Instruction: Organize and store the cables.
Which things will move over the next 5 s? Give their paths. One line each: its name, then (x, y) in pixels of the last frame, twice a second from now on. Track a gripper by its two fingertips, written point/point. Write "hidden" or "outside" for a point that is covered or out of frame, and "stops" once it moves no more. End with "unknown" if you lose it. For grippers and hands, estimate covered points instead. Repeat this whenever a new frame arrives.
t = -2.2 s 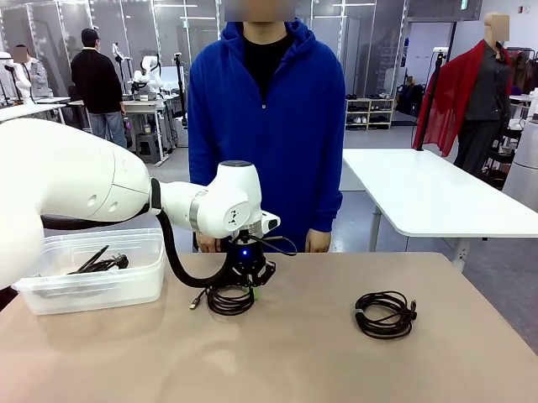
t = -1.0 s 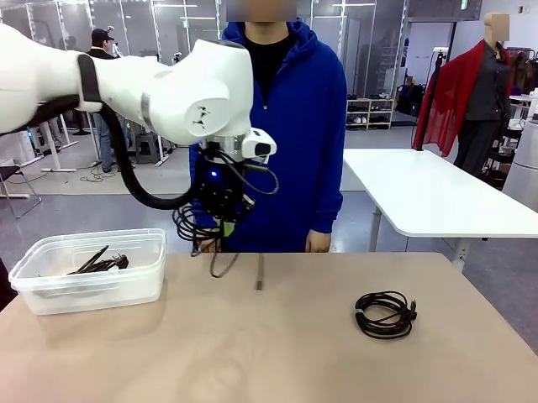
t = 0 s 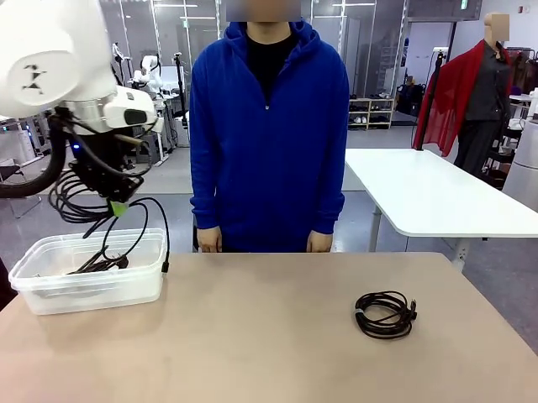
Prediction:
loosely coiled black cable: (97, 212) (77, 216) (65, 217) (53, 204) (46, 201) (70, 222) (91, 243) (102, 254) (117, 261) (125, 262) (125, 262)
robot's left gripper: (118, 211)/(114, 210) (88, 212)/(83, 211) (90, 214)/(85, 213) (80, 195)/(76, 194) (64, 190)/(59, 189) (89, 210)/(85, 210) (116, 242)/(112, 241) (129, 253)/(125, 253) (137, 251)/(119, 251) (143, 249)/(112, 249) (146, 248)/(112, 248)

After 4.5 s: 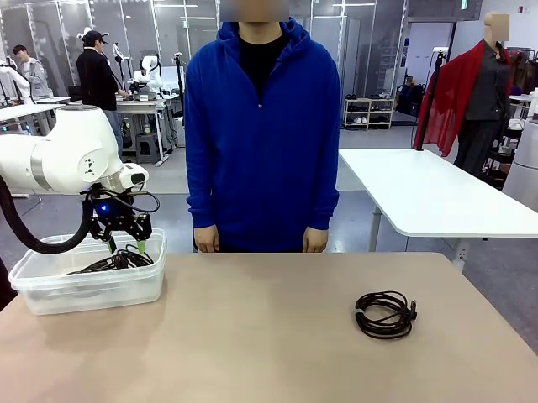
robot's left gripper: (143, 249)/(112, 249) (146, 248)/(112, 248) (146, 248)/(113, 248) (146, 248)/(113, 248) (146, 248)/(113, 248) (146, 248)/(113, 248) (146, 248)/(113, 248) (147, 239)/(115, 237) (105, 222)/(84, 210) (55, 209)/(34, 195) (15, 245)/outside

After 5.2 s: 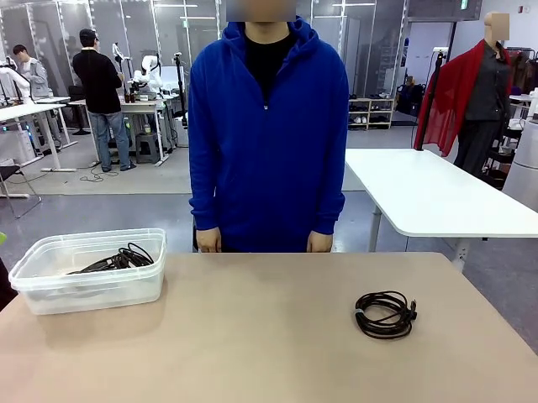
robot's right gripper: outside outside outside (530, 267)/(509, 264) (452, 270)/(421, 268) (415, 280)/(380, 283) (397, 295)/(361, 300) (382, 301)/(346, 304) (371, 307)/(336, 308) (370, 310)/(335, 311) (364, 311)/(339, 310)

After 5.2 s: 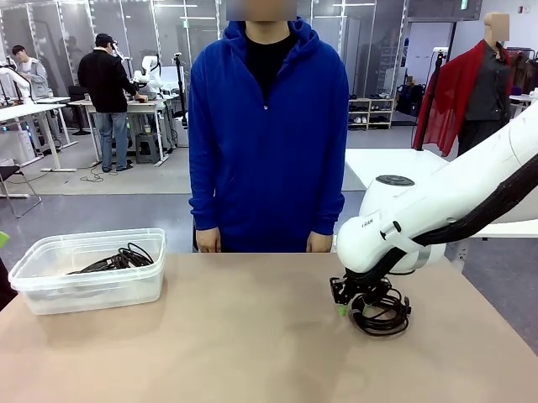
coiled black cable with grey tie: (381, 313) (380, 312) (388, 295) (398, 277) (385, 272) (343, 275) (298, 288) (278, 308) (266, 327) (262, 338) (261, 340)
robot's right gripper: (355, 311)/(351, 311) (357, 311)/(352, 311) (361, 301)/(356, 301) (375, 274)/(370, 275) (363, 270)/(357, 271) (318, 276)/(313, 277) (277, 287)/(272, 288) (245, 313)/(240, 315) (246, 324)/(232, 328) (255, 314)/(221, 323) (258, 300)/(218, 310)

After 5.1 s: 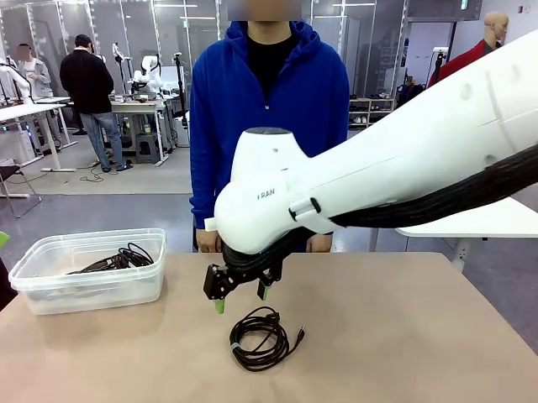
robot's left gripper: (3, 243)/outside (3, 243)/outside (3, 243)/outside (50, 252)/(31, 233) (99, 267)/(76, 253) (162, 289)/(130, 278) (189, 315)/(154, 304) (195, 319)/(161, 308) (195, 319)/(160, 307) (197, 317)/(161, 307) (212, 335)/(172, 326)
robot's right gripper: (261, 296)/(221, 306) (297, 281)/(260, 294) (361, 255)/(331, 268) (417, 257)/(397, 272) (468, 249)/(462, 269) (519, 241)/(529, 267) outside stops

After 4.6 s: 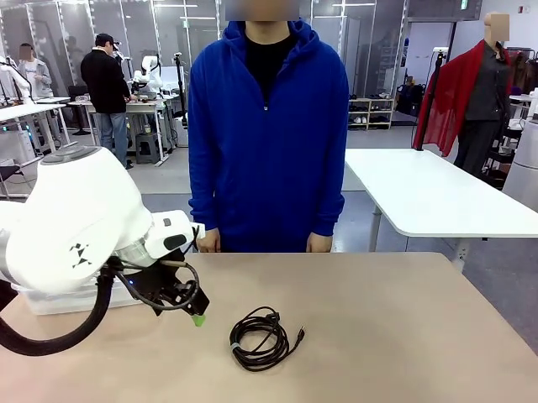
coiled black cable with grey tie: (261, 340) (261, 340) (261, 340) (261, 340) (261, 340) (261, 340) (261, 340) (262, 344) (264, 349) (265, 338) (262, 324)
robot's left gripper: (200, 319)/(163, 309) (215, 337)/(174, 330) (234, 343)/(191, 339) (239, 336)/(198, 331) (246, 336)/(206, 331) (252, 340)/(213, 336) (249, 345)/(221, 342) (242, 348)/(231, 347) (240, 352)/(235, 352) (241, 344)/(236, 344) (234, 317)/(228, 317)

